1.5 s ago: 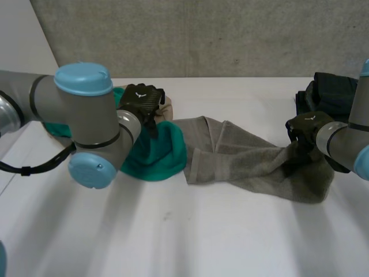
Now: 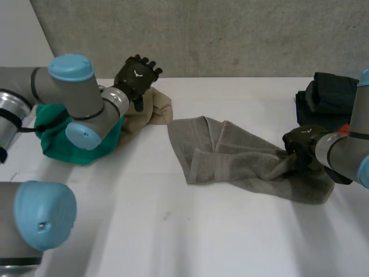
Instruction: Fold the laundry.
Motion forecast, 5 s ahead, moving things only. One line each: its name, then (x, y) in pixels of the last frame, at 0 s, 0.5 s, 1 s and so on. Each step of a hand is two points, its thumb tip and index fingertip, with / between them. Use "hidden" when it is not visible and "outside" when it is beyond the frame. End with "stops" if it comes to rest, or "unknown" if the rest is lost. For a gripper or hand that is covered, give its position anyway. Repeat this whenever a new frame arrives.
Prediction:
gray towel: (251, 160) (251, 160) (251, 160) (251, 160) (251, 160) (251, 160) (251, 160) (251, 159) (245, 157) (225, 165) (203, 182)
green cloth: (85, 128) (85, 128) (81, 128) (73, 127) (32, 127) (42, 128) stops
left robot hand: (140, 110)/(161, 71) (93, 106)/(104, 80) (75, 109)/(78, 92) (98, 124)/(101, 109) (68, 113)/(71, 93) (98, 107)/(110, 67) (124, 120)/(139, 93) (106, 103)/(116, 62) (158, 133)/(170, 91) (185, 180)/(200, 144) (143, 189)/(161, 151)
right robot hand: (299, 165)/(288, 152) (302, 165)/(290, 153) (303, 166)/(290, 154) (301, 167)/(288, 155) (300, 167)/(287, 155) (301, 165)/(288, 152) (304, 165)/(291, 152) (299, 163)/(288, 149) (281, 144)/(272, 129) (257, 163)/(240, 134) (258, 206)/(233, 165)

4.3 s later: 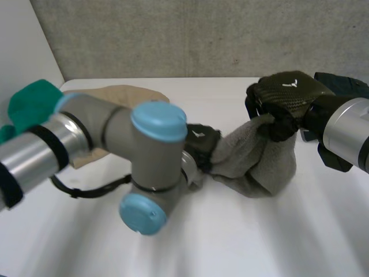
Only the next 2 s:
gray towel: (239, 154) (205, 182) (199, 182) (236, 79) (229, 99)
left robot hand: (207, 173)/(219, 141) (152, 192)/(171, 149) (129, 185)/(146, 155) outside (122, 132)/(132, 105)
right robot hand: (264, 132)/(253, 117) (247, 209)/(219, 159) (274, 202)/(253, 174) (306, 99)/(294, 77) (302, 134)/(289, 106)

